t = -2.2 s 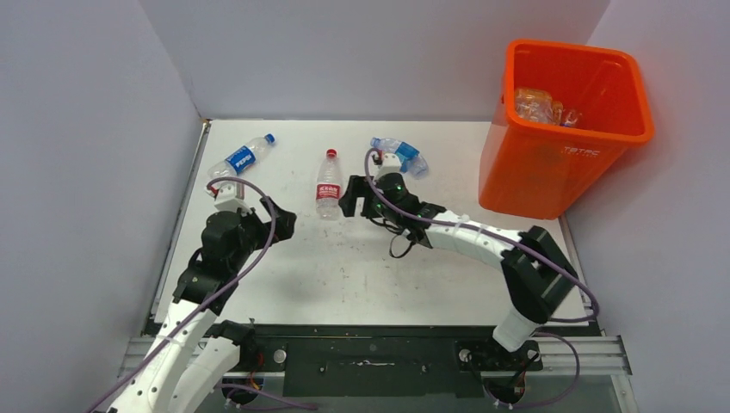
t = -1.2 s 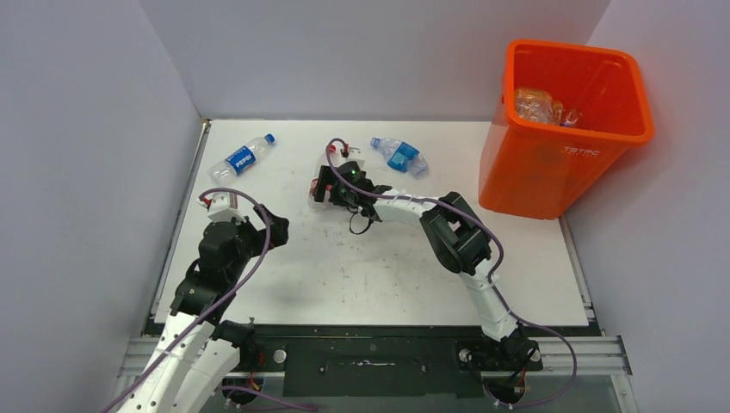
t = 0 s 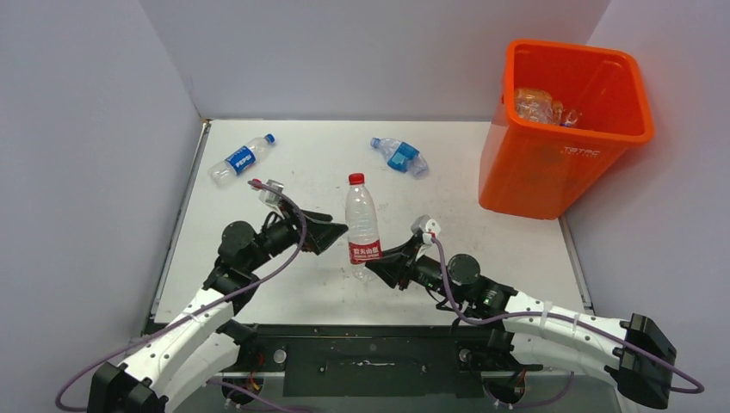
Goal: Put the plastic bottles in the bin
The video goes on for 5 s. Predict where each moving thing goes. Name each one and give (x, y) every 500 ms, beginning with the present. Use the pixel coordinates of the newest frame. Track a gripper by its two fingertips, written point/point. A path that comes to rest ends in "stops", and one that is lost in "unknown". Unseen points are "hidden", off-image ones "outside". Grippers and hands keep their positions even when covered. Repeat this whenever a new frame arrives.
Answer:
red-capped bottle with red label: (363, 228) (358, 232) (350, 236) (337, 225) (328, 226) (326, 227) (327, 227) (351, 213) (431, 157) hidden hidden
robot's left gripper: (331, 216)/(346, 225) (359, 228)/(366, 241) (363, 229)/(366, 236) (346, 207)/(352, 221) (331, 214)/(340, 225) (334, 215)/(343, 227) (333, 215)/(343, 227) (323, 206)/(349, 238) (311, 200)/(341, 228) stops
robot's right gripper: (367, 261)/(371, 256) (365, 265)/(368, 259) (355, 279)/(364, 262) (370, 262)/(388, 235) (370, 214)/(401, 195) (332, 213)/(364, 194) (322, 206)/(336, 196) (336, 208)/(347, 202) (479, 112)/(496, 112) (560, 11)/(579, 20) (635, 9)/(646, 24)

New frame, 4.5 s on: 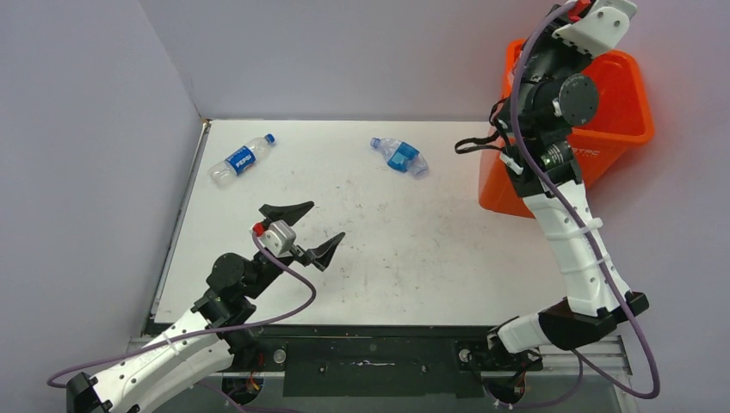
crushed capless bottle with light blue label: (400, 156) (400, 156) (400, 156) (400, 156) (400, 156) (400, 156) (398, 156) (394, 157) (390, 159) (388, 156) (375, 149)
robot's left gripper: (314, 202)/(344, 231) (313, 202)/(344, 231) (314, 203)/(344, 232) (314, 203)/(344, 231) (286, 196)/(323, 213) (277, 195)/(316, 209) (278, 195)/(317, 209) (279, 195)/(318, 210) (281, 196)/(319, 212) (281, 196)/(319, 212) (288, 187)/(323, 197)
robot's right gripper: (563, 12)/(581, 21) (636, 11)/(647, 26) (594, 22)/(618, 51) outside/(575, 17) (411, 65)/(450, 71) (407, 150)/(434, 155) (402, 160)/(426, 168) (394, 166)/(417, 173) (388, 173)/(406, 176) (391, 181)/(408, 182) (377, 182)/(393, 175)

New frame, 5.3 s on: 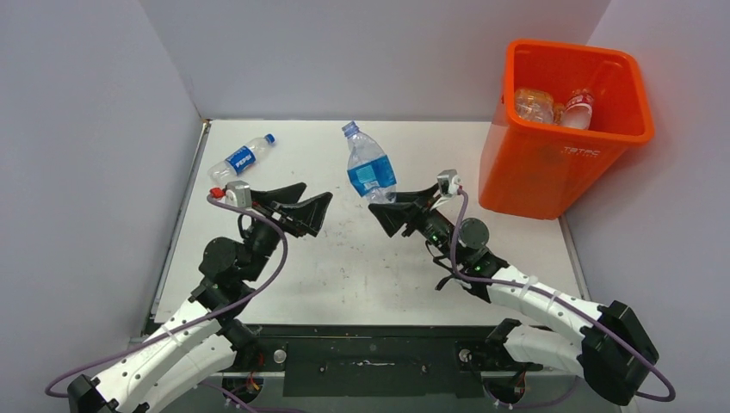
crushed capless bottle with light blue label: (370, 167) (356, 187) (355, 197) (344, 199) (332, 201) (325, 202) (325, 205) (340, 214) (417, 149) (472, 78) (512, 52)
robot's left gripper: (304, 183)/(329, 191) (331, 190)/(348, 200) (349, 201)/(351, 202) (337, 194)/(339, 196) (318, 194)/(321, 196) (320, 198)/(323, 200) (320, 202)/(323, 204) (302, 191)/(336, 216) (297, 187)/(333, 210) stops
robot's right gripper: (371, 204)/(386, 194) (355, 235)/(368, 220) (353, 238)/(367, 222) (353, 235)/(378, 213) (366, 188)/(399, 171) (327, 193)/(360, 177) (325, 185)/(340, 178) (336, 191)/(350, 184) (422, 132)/(440, 127) (528, 29)/(553, 37) outside/(565, 5)

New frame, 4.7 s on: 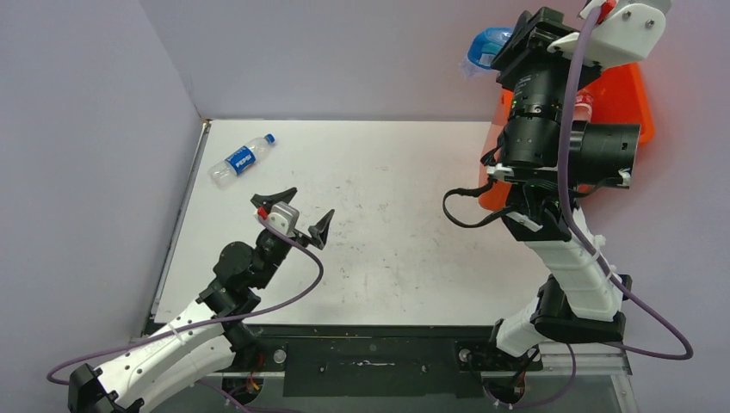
crushed capless bottle with light blue label: (490, 50) (527, 53) (550, 55) hidden (573, 108) stops
Pepsi bottle with blue cap: (241, 160) (241, 160) (241, 160) (241, 160) (241, 160) (241, 160) (241, 160) (241, 160) (242, 159) (251, 153) (259, 147)
robot's left gripper: (296, 188)/(333, 208) (299, 189)/(335, 210) (302, 191)/(337, 213) (296, 191)/(333, 210) (294, 192)/(331, 209) (244, 176)/(284, 177) (211, 162)/(247, 161) (219, 162)/(250, 171) (214, 161)/(244, 171) (228, 164)/(251, 170) (247, 171)/(261, 174)
robot's right gripper: (532, 13)/(557, 23) outside (655, 26)/(664, 44) (621, 71)/(636, 103) (538, 15)/(568, 49) (391, 168)/(424, 171) (384, 237)/(411, 236) (378, 250)/(403, 247) (384, 247)/(409, 244) stops

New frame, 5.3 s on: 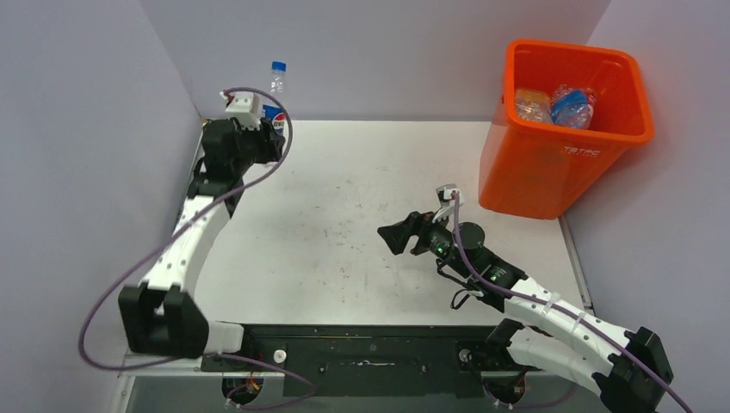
Pepsi bottle with blue cap: (273, 113) (331, 197) (340, 223) (350, 231) (353, 232) (358, 234) (358, 234) (355, 227) (353, 223) (352, 232) (344, 243)
robot's left gripper: (268, 138)/(284, 139) (335, 209)/(342, 220) (349, 228)/(352, 244) (354, 236)/(359, 252) (347, 227)/(360, 257) (347, 230)/(359, 262) (355, 240)/(358, 254) (352, 234)/(356, 247) (351, 227)/(360, 258) (358, 235)/(364, 266) (357, 235)/(361, 263)
robot's right gripper: (379, 230)/(403, 223) (345, 234)/(367, 211) (322, 220)/(353, 196) (323, 224)/(341, 208) (325, 227)/(343, 214) (332, 234)/(348, 221) (332, 235)/(352, 219) (349, 226)/(369, 211) (348, 222)/(359, 214) (343, 234)/(352, 222) (339, 245)/(346, 232)

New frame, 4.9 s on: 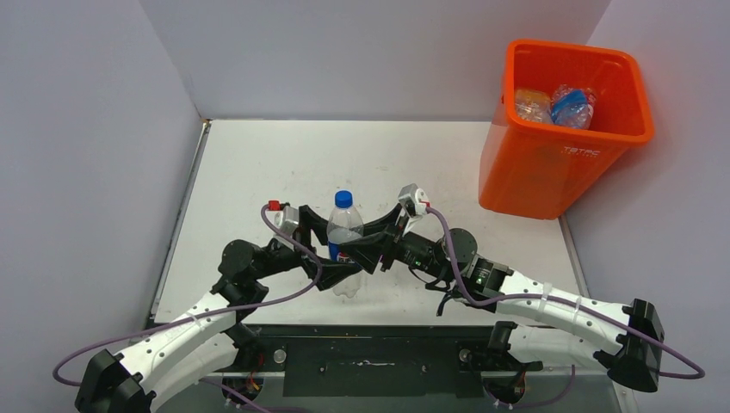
Pepsi bottle with blue cap: (344, 243) (344, 243) (344, 240) (343, 240) (345, 240) (345, 240) (438, 166) (542, 83) hidden hidden (584, 114)
robot's left gripper: (356, 234)/(361, 264) (359, 245)/(361, 258) (356, 240)/(360, 253) (355, 240)/(360, 253) (355, 242)/(360, 254) (355, 243)/(360, 255) (339, 219)/(354, 251) (333, 214)/(352, 241) (333, 215)/(352, 241) stops
robot's right gripper: (339, 244)/(346, 232) (339, 253)/(354, 228) (343, 188)/(369, 162) (328, 195)/(344, 183) (330, 198)/(345, 186) (333, 197)/(341, 190) (372, 152)/(384, 145) (622, 33)/(641, 41) outside/(609, 8) (611, 4)/(622, 17) outside/(648, 36)

